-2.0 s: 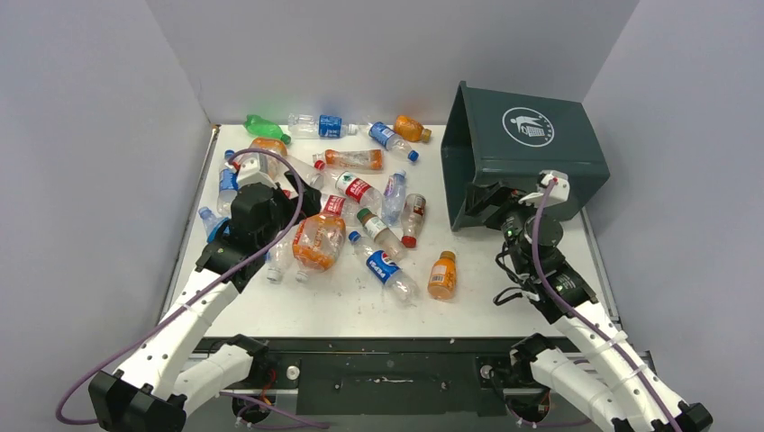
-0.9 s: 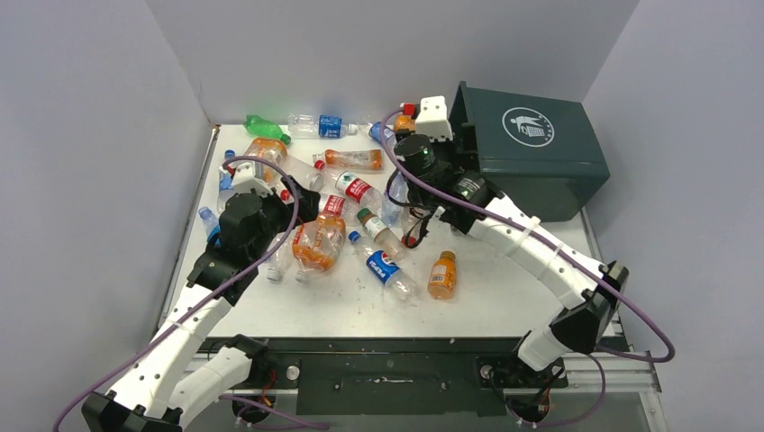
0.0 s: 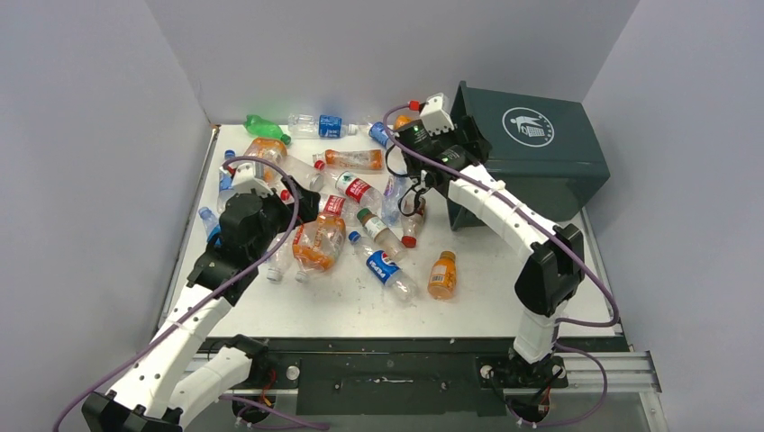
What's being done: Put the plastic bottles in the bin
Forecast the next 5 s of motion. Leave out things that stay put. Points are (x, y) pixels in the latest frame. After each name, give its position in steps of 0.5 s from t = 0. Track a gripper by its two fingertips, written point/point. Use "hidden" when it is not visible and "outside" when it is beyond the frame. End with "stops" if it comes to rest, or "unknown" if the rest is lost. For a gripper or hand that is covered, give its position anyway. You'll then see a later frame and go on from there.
dark green bin: (522, 155) (522, 155) (522, 155) (520, 155) (518, 154) (520, 156) (525, 159) (524, 159) (523, 160) (518, 156) (495, 142)
robot's left gripper: (284, 203)/(317, 194) (285, 204)/(318, 195) (284, 204)/(317, 195) (284, 204)/(317, 195) (295, 206)/(326, 195) (354, 175)/(381, 165) (386, 173)/(410, 164) (421, 191)/(443, 181) (436, 192)/(451, 183) (445, 185)/(446, 184) (429, 162)/(432, 161)
robot's right gripper: (460, 152)/(489, 145) (477, 154)/(492, 149) (483, 153)/(491, 150) (487, 149)/(495, 146) (498, 134)/(506, 132) (523, 134)/(532, 134) (518, 136)/(526, 136) (515, 136)/(524, 137) (513, 137)/(522, 138) (517, 138)/(526, 139) (529, 134)/(538, 135)

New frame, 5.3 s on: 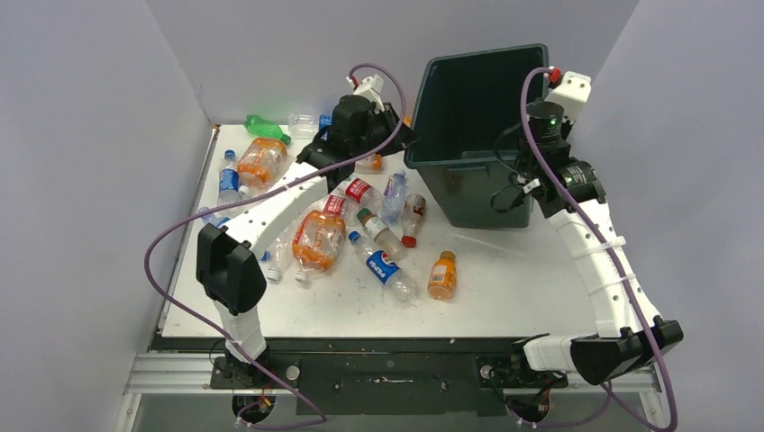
dark green bin: (480, 134) (485, 134) (493, 135) (503, 137) (506, 137) (508, 138) (510, 138) (510, 138) (512, 137) stops
robot's left gripper: (415, 139)/(419, 138) (429, 126)/(434, 124) (450, 132)/(455, 131) (448, 132)/(453, 130) (444, 125)/(448, 122) (443, 144)/(471, 130) (368, 144)/(403, 137) (297, 195)/(337, 200) (298, 210)/(338, 217) (304, 212)/(343, 220) (306, 213)/(345, 221)
robot's right gripper: (537, 129)/(546, 132) (549, 133)/(558, 138) (556, 99)/(587, 128) (558, 84)/(586, 115) (550, 79)/(581, 109) (524, 115)/(558, 138) (505, 165)/(541, 178) (485, 213)/(514, 225) (498, 204)/(520, 223) (519, 196)/(537, 220) (523, 187)/(540, 212)

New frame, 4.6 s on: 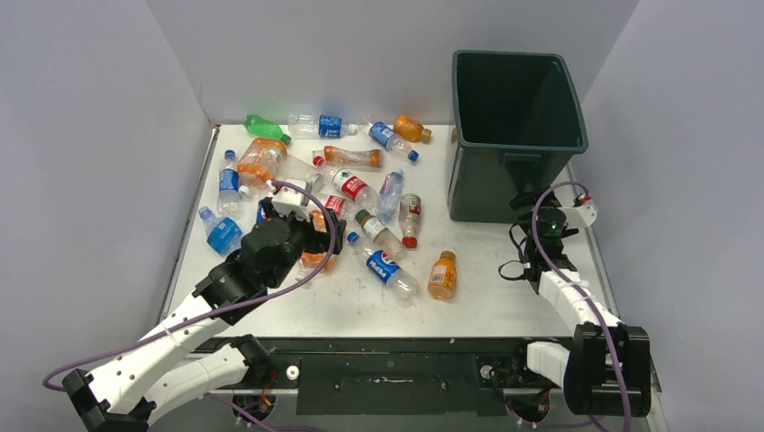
small orange bottle: (443, 276) (443, 276) (443, 276) (440, 276) (442, 272) (438, 253) (431, 237) (415, 249) (408, 248) (404, 247) (397, 243)
robot's left gripper: (305, 213)/(344, 220) (306, 213)/(344, 221) (302, 202)/(343, 210) (325, 221)/(359, 234) (326, 220)/(360, 233) (326, 220)/(361, 232) (343, 214)/(369, 228) (384, 208)/(398, 224) (391, 209)/(399, 230) (393, 215)/(403, 234) (394, 219)/(399, 229)
robot's right gripper: (523, 194)/(540, 218) (505, 186)/(525, 209) (462, 235)/(492, 248) (436, 264)/(464, 274) (430, 274)/(459, 282) (432, 273)/(450, 275) (421, 255)/(434, 243) (401, 269)/(413, 249) (401, 258)/(417, 241) (392, 264)/(408, 246) (376, 263)/(401, 238)

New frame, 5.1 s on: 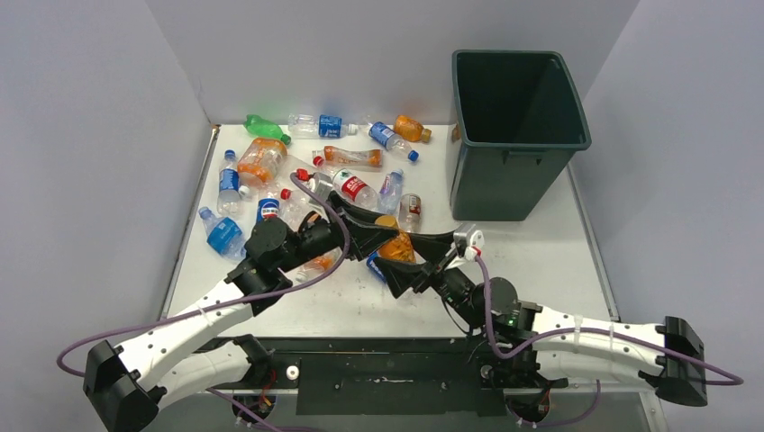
small orange bottle: (395, 242) (427, 175) (466, 99) (489, 103) hidden hidden hidden hidden hidden hidden hidden
Pepsi bottle with blue cap: (384, 267) (384, 267) (384, 267) (384, 267) (384, 267) (384, 267) (384, 267) (384, 267) (385, 250) (386, 228) (381, 229)
robot's left gripper: (391, 219)/(397, 228) (376, 170)/(387, 179) (454, 63)/(468, 77) (489, 82)/(501, 94) (464, 61)/(498, 90) (343, 164)/(380, 190) (344, 213)/(376, 228) (338, 208)/(371, 220) (319, 207)/(352, 217) (358, 214)/(379, 239) (377, 227)/(390, 255)
robot's right gripper: (375, 257)/(402, 233) (416, 256)/(446, 243) (417, 277)/(450, 271) (413, 282)/(447, 276) (417, 278)/(451, 273) (411, 271)/(443, 264) (387, 286)/(415, 270) (385, 291)/(412, 273) (382, 277)/(400, 264) (388, 265)/(401, 250) (379, 275)/(388, 255)

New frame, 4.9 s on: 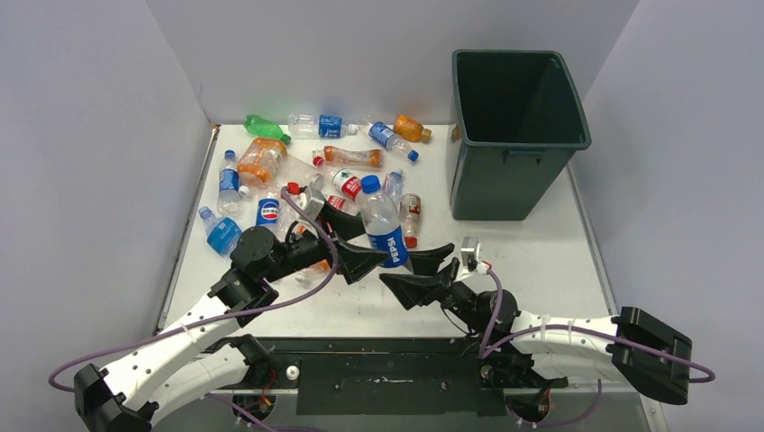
Pepsi bottle with blue cap: (383, 227) (370, 237) (360, 236) (363, 240) (366, 246) (366, 247) (368, 243) (449, 159) (494, 122) hidden hidden
robot's left gripper: (375, 225)/(389, 253) (381, 236)/(386, 253) (372, 232)/(376, 245) (369, 229)/(377, 242) (370, 241)/(379, 254) (371, 241)/(379, 254) (369, 240)/(381, 258) (332, 212)/(362, 241) (314, 207)/(349, 228) (296, 206)/(335, 219) (293, 203)/(333, 212)
robot's right gripper: (382, 272)/(391, 252) (371, 282)/(379, 261) (370, 286)/(384, 254) (388, 249)/(415, 221) (353, 218)/(388, 192) (353, 225)/(374, 207) (356, 217)/(367, 208) (445, 127)/(463, 124) (540, 59)/(558, 69) (530, 69)/(565, 90) (452, 78)/(502, 85)

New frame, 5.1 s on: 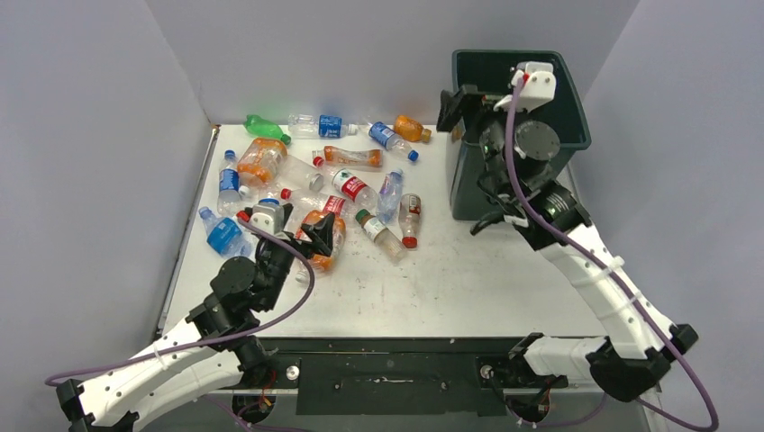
coffee bottle with green cap: (381, 235) (381, 235) (381, 235) (380, 233) (380, 231) (382, 224) (397, 222) (398, 222) (384, 226) (366, 223) (352, 234)
robot's left gripper: (293, 203)/(333, 212) (293, 205)/(335, 215) (301, 206)/(342, 217) (299, 205)/(340, 216) (297, 204)/(337, 215) (297, 204)/(337, 215) (336, 200)/(360, 210) (380, 214)/(393, 231) (398, 226)/(405, 238) (362, 206)/(377, 220) (359, 224)/(372, 241)
robot's right gripper: (444, 91)/(493, 94) (398, 246)/(429, 233) (370, 246)/(399, 229) (371, 249)/(397, 232) (381, 252)/(395, 242) (379, 242)/(395, 230) (392, 252)/(405, 239) (387, 252)/(397, 237) (379, 258)/(389, 242) (386, 245)/(411, 215) (354, 221)/(387, 193)

